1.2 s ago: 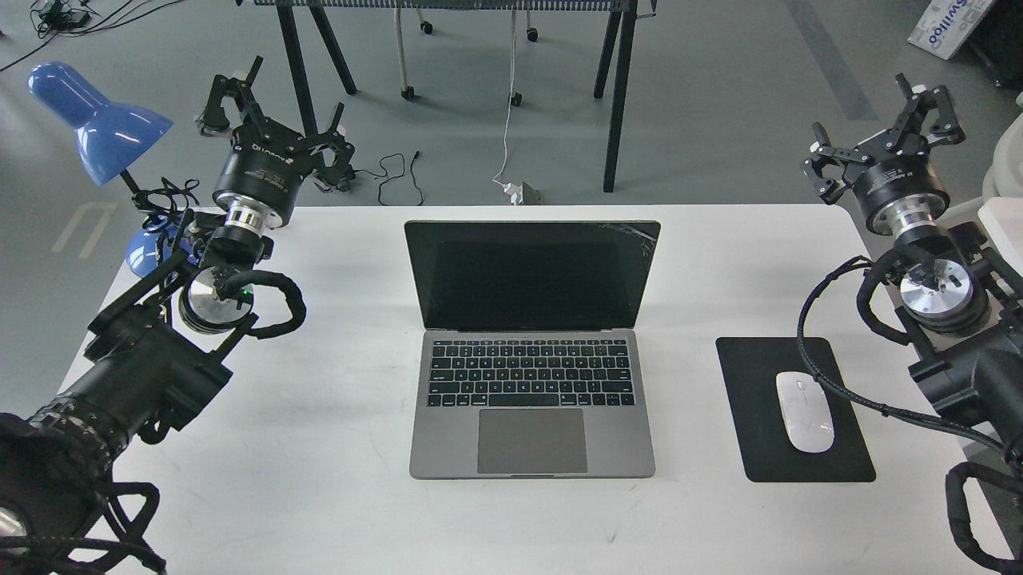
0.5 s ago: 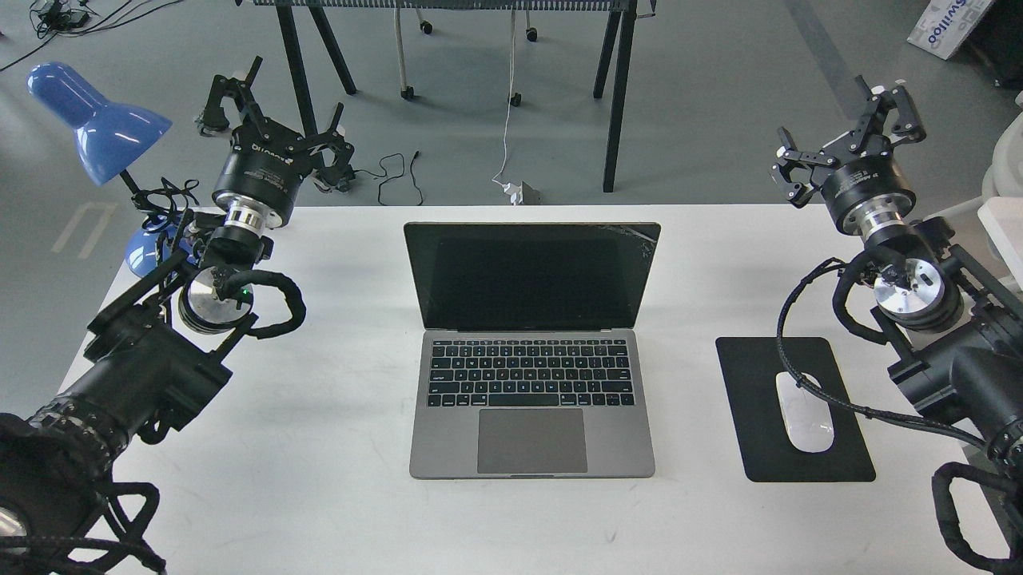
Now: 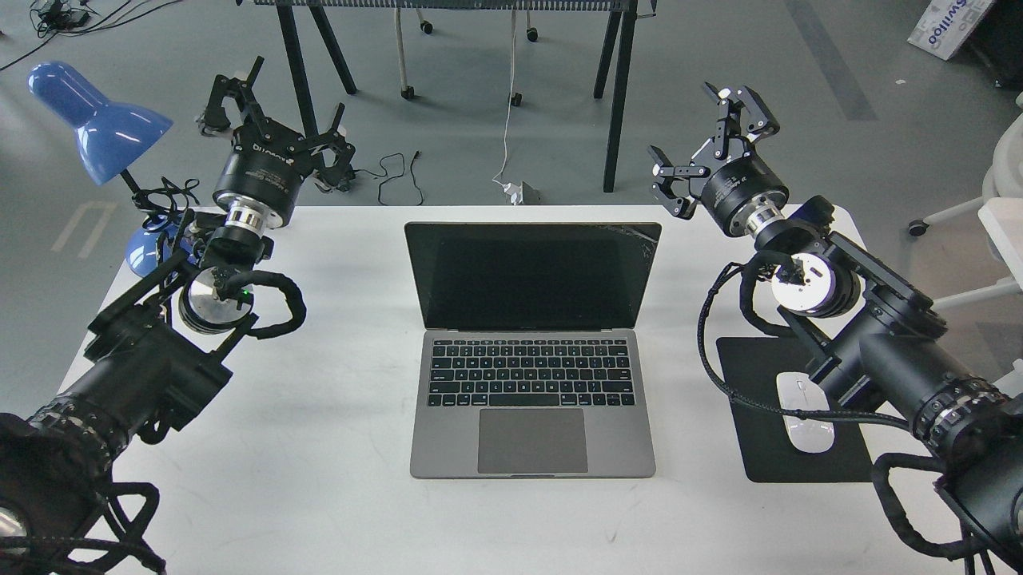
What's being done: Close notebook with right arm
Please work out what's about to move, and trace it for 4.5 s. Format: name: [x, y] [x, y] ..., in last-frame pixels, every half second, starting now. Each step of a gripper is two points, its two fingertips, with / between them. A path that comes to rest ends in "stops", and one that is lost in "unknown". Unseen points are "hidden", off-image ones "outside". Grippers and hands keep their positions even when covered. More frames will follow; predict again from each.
grey laptop: [532, 347] [532, 360] [532, 375] [532, 395] stops
robot's right gripper: [704, 89]/[653, 147] [648, 119]/[606, 179] [645, 160]/[610, 222] [628, 196]/[601, 259] [589, 246]/[579, 307] [581, 285]/[580, 343] [571, 341]/[577, 398] [578, 359]/[586, 415] [629, 213]/[613, 275] [835, 54]/[770, 120]

